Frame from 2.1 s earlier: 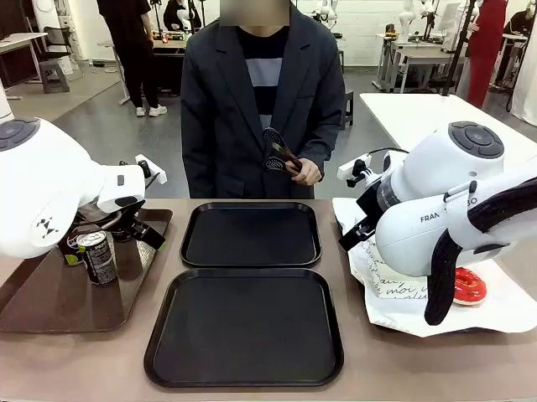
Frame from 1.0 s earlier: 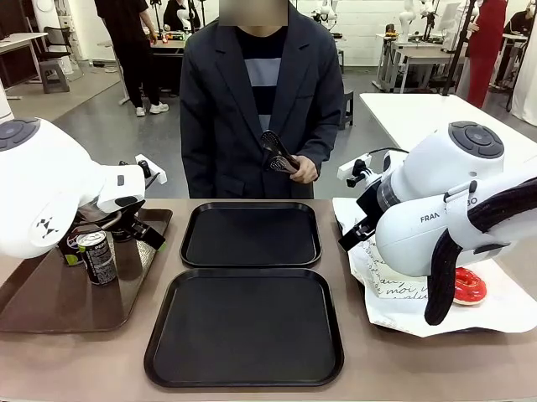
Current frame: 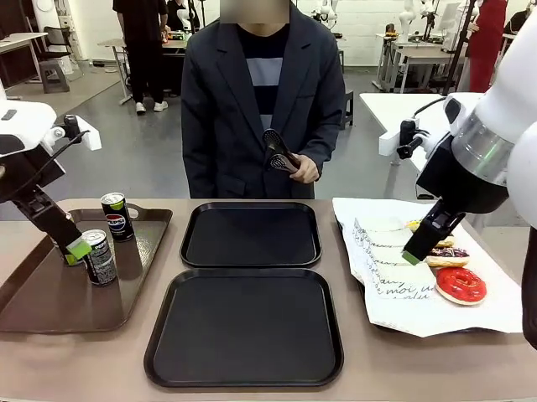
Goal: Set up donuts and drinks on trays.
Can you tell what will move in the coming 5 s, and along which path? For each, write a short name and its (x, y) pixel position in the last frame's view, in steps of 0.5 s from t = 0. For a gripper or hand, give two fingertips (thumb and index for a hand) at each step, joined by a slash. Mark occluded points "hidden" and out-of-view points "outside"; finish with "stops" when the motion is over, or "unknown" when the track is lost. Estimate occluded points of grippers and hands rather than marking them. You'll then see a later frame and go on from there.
yellow iced donut: (425, 226) (425, 226) (425, 226) (425, 226) (425, 226) (425, 223) (425, 219) (419, 202) (404, 168) (386, 151) (320, 149)
white paper box with lettering: (382, 234) (382, 234) (382, 234) (382, 234) (382, 234) (382, 234) (382, 234) (382, 234) (382, 234) (348, 210) (282, 189)
metal tongs: (284, 157) (285, 159) (307, 162) (341, 163) (375, 165) (409, 171) (443, 178) (449, 179) (410, 171) (393, 164) (343, 156)
hand on the left: outside outside outside outside outside outside outside (255, 197)/(252, 206) (340, 214)/(343, 229) (326, 197)/(330, 210) (265, 173)/(264, 187)
hand on the right: (292, 155)/(290, 176) (292, 157)/(291, 178) (313, 157)/(314, 177) (347, 155)/(351, 174) (382, 154)/(389, 171) (413, 160)/(422, 175) (444, 168)/(455, 180) (446, 173)/(457, 184) (405, 175)/(415, 188) (389, 171)/(393, 182) (356, 156)/(356, 171)
robot's left gripper: (87, 254)/(64, 229) (98, 236)/(75, 220) (28, 186)/(32, 208) outside outside outside outside outside outside (66, 189)/(30, 195) (100, 236)/(60, 230)
robot's right gripper: (438, 227)/(408, 259) (450, 223)/(420, 235) (522, 250)/(513, 222) outside outside stops

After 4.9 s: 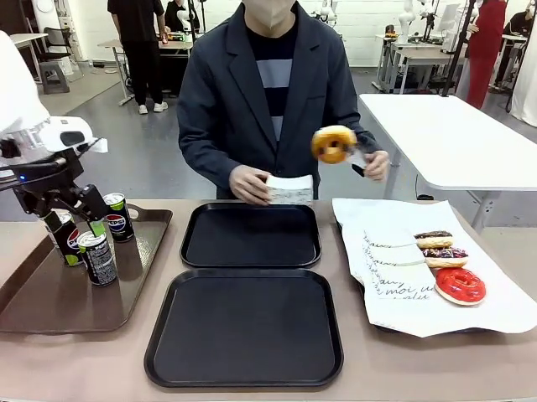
black Pepsi can: (97, 257) (97, 257) (97, 257) (97, 257) (97, 257) (97, 257) (97, 257) (93, 258) (89, 255) (77, 230) (70, 215)
yellow iced donut: (334, 145) (262, 165) (258, 172) (281, 278) (291, 335) (293, 345) stops
white paper box with lettering: (289, 190) (258, 183) (260, 182) (282, 291) (293, 346) (294, 353) stops
metal tongs: (352, 156) (304, 157) (304, 147) (320, 150) (326, 152) (315, 150) (292, 145) (285, 145) (309, 155) (375, 168) (447, 199)
hand on the left: (271, 175)/(270, 189) (241, 165)/(237, 178) (241, 166)/(239, 179) (261, 265)/(255, 291) (269, 311)/(256, 345) (241, 230)/(233, 250) outside outside outside outside outside
hand on the right: (366, 157)/(366, 174) (316, 151)/(316, 160) (313, 148)/(315, 162) (326, 157)/(319, 170) (331, 161)/(322, 174) (319, 159)/(312, 172) (297, 154)/(291, 168) (291, 153)/(283, 168) (315, 157)/(304, 174) (384, 165)/(389, 181) (444, 189)/(466, 198)
robot's left gripper: (99, 234)/(60, 230) (100, 236)/(60, 230) (101, 235)/(60, 230) (109, 233)/(66, 229) (109, 247)/(65, 245) (113, 253)/(71, 252) (108, 254)/(83, 254) (105, 254)/(88, 253) (105, 253)/(79, 253) (92, 218)/(63, 217) (88, 209)/(58, 208)

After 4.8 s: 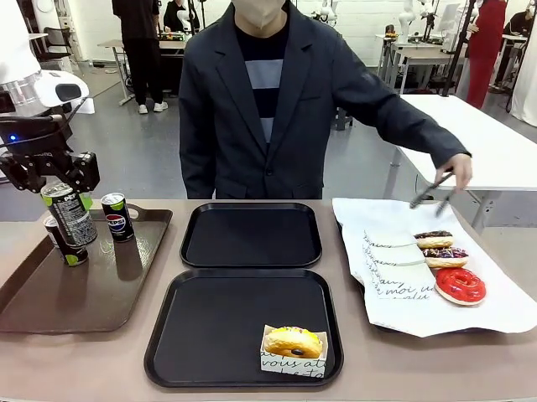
black Pepsi can: (70, 214) (71, 217) (133, 250) (166, 273) (199, 296) (206, 299) stops
chocolate iced donut: (434, 241) (434, 241) (431, 227) (419, 203) (406, 180) (381, 165) (319, 140) (280, 133) (266, 143) (253, 152) (283, 203)
white paper box with lettering: (390, 246) (390, 246) (390, 246) (386, 242) (381, 239) (317, 205) (262, 173) (252, 165) (253, 165) (253, 165) (282, 214)
metal tongs: (439, 189) (459, 214) (446, 203) (427, 190) (408, 177) (386, 169) (337, 150) (312, 138) (312, 136) (311, 135) (318, 143)
hand on the left: outside outside (222, 168)/(217, 178) (286, 192)/(284, 204) (350, 216)/(352, 229) (303, 190)/(304, 205) (248, 161)/(249, 174) (235, 152)/(237, 164) (234, 151)/(236, 163) (234, 151)/(235, 162) (262, 200)/(267, 214)
hand on the right: (437, 180)/(458, 189) (455, 202)/(477, 211) (441, 196)/(461, 205) (421, 184)/(436, 195) (402, 172)/(411, 185) (387, 168)/(387, 182) (348, 152)/(346, 165) (325, 143)/(322, 155) (322, 146)/(316, 157) (319, 148)/(310, 160) (327, 152)/(318, 166)
robot's left gripper: (88, 207)/(57, 207) (89, 210)/(59, 210) (147, 242)/(118, 235) (216, 287)/(190, 278) (222, 301)/(199, 291) (223, 297)/(198, 286) (224, 296)/(198, 284) (229, 288)/(192, 272) (222, 269)/(181, 253) (222, 271)/(180, 256) (192, 247)/(149, 236)

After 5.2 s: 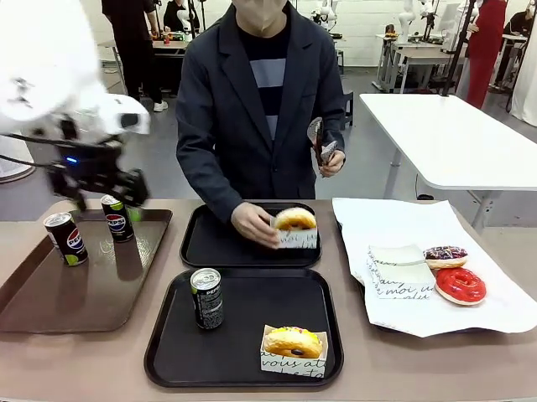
chocolate iced donut: (294, 223) (294, 235) stops
dark donut with colourful sprinkles: (446, 258) (446, 258) (446, 258) (446, 258) (446, 258) (446, 258) (446, 258) (445, 257) (440, 254) (419, 204) (398, 185)
white paper box with lettering: (294, 234) (292, 244) stops
metal tongs: (321, 147) (317, 147) (304, 150) (295, 151) (304, 153) (340, 163) (398, 187) (452, 230) (443, 226) (414, 193) (391, 179)
hand on the left: (274, 219)/(279, 234) (257, 205)/(254, 221) outside outside outside outside outside outside outside (293, 173)/(294, 181) (368, 222)/(362, 236)
hand on the right: (331, 154)/(321, 168) (328, 155)/(318, 170) (314, 159)/(303, 173) (303, 158)/(291, 175) (308, 160)/(296, 176) (338, 164)/(335, 180) (390, 179)/(401, 192) (443, 214)/(465, 222) (437, 216)/(456, 222) (403, 186)/(419, 191) (380, 173)/(393, 177)
robot's left gripper: (140, 222)/(93, 215) (65, 204)/(11, 202) (67, 204)/(13, 202) (66, 205)/(13, 204) (70, 206)/(23, 209) (77, 207)/(34, 211) (71, 211)/(31, 211) (71, 212)/(31, 212) (75, 218)/(36, 218) (78, 227)/(40, 227) (80, 234)/(42, 235)

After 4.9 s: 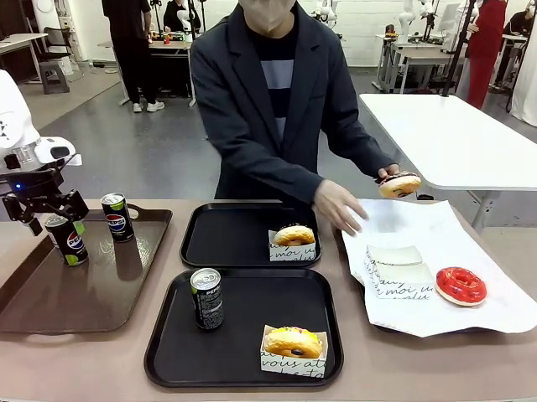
black Pepsi can: (66, 240) (66, 240) (66, 240) (67, 240) (64, 237) (48, 227) (33, 216) (63, 207) (119, 217) (144, 230) (143, 230)
dark donut with colourful sprinkles: (399, 185) (390, 183) (388, 168) (357, 161) (322, 148) (276, 135) (256, 149) (247, 161) (267, 186) (288, 211) (289, 212)
white paper box with lettering: (394, 262) (392, 261) (358, 198) (278, 182) (235, 171) (245, 168) (248, 168) (248, 172) (268, 195) (288, 219) (288, 220)
metal tongs: (393, 179) (384, 177) (382, 168) (357, 165) (331, 155) (303, 143) (296, 149) (309, 144) (330, 140) (339, 140) (331, 142)
hand on the left: (367, 217)/(360, 229) (374, 245)/(370, 265) (344, 186)/(338, 201) (266, 168)/(261, 182) (222, 156)/(218, 169) (230, 153)/(230, 165) (232, 153)/(233, 164) (230, 158)/(232, 169) (251, 184)/(254, 195) (269, 208)/(274, 219) (243, 190)/(240, 198)
hand on the right: (382, 173)/(394, 178) (374, 172)/(387, 174) (373, 167)/(384, 172) (355, 165)/(356, 175) (335, 157)/(331, 171) (312, 143)/(311, 156) (301, 145)/(300, 156) (308, 149)/(303, 160) (325, 146)/(317, 162) (335, 144)/(326, 161) (328, 147)/(319, 163)
robot's left gripper: (79, 233)/(41, 234) (84, 235)/(46, 236) (83, 238)/(51, 239) (80, 239)/(56, 240) (79, 239)/(55, 240) (52, 217)/(23, 217) (41, 210)/(10, 211) (68, 202)/(41, 204) (137, 217)/(114, 217) (156, 230)/(134, 230) (156, 231)/(134, 230)

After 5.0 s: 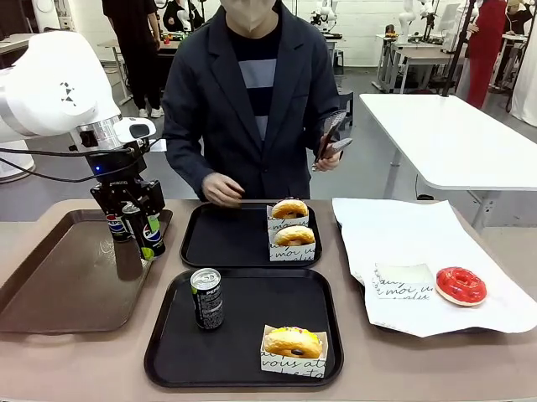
black Pepsi can: (143, 230) (154, 219) (178, 203) (201, 203) (105, 199) (73, 212) (71, 212) (71, 212) (80, 211) (122, 204) (156, 199)
red iced donut: (461, 286) (461, 286) (461, 286) (461, 286) (461, 286) (461, 286) (461, 286) (461, 286) (444, 272) (355, 198) (284, 138)
white paper box with lettering: (404, 281) (404, 281) (404, 281) (404, 281) (404, 281) (404, 281) (342, 197) (236, 168) (228, 166) (240, 169) (250, 172)
metal tongs: (331, 142) (312, 140) (316, 138) (330, 137) (356, 141) (368, 145) (394, 177) (426, 229) (424, 236) (362, 183) (312, 141)
hand on the left: (243, 190)/(240, 198) outside outside (259, 169)/(257, 178) (371, 226)/(364, 237) (392, 284)/(383, 295) (324, 199)/(323, 213) (220, 158)/(224, 170) (213, 156)/(216, 168) (224, 159)/(229, 171) (232, 162)/(239, 173)
hand on the right: (328, 147)/(319, 163) (310, 149)/(300, 163) (312, 147)/(304, 162) (326, 147)/(316, 162) (349, 147)/(344, 162) (357, 146)/(354, 163) (376, 168)/(379, 183) (401, 211)/(419, 219) (403, 221)/(420, 227) (364, 177)/(371, 186) (332, 142)/(331, 153)
robot's left gripper: (156, 231)/(134, 230) (165, 219)/(144, 218) (191, 203)/(171, 200) (212, 206)/(193, 201) (124, 201)/(107, 193) (83, 214)/(66, 207) (81, 214)/(64, 207) (81, 214)/(64, 207) (85, 215)/(68, 208) (133, 200)/(118, 192) (172, 204)/(158, 195)

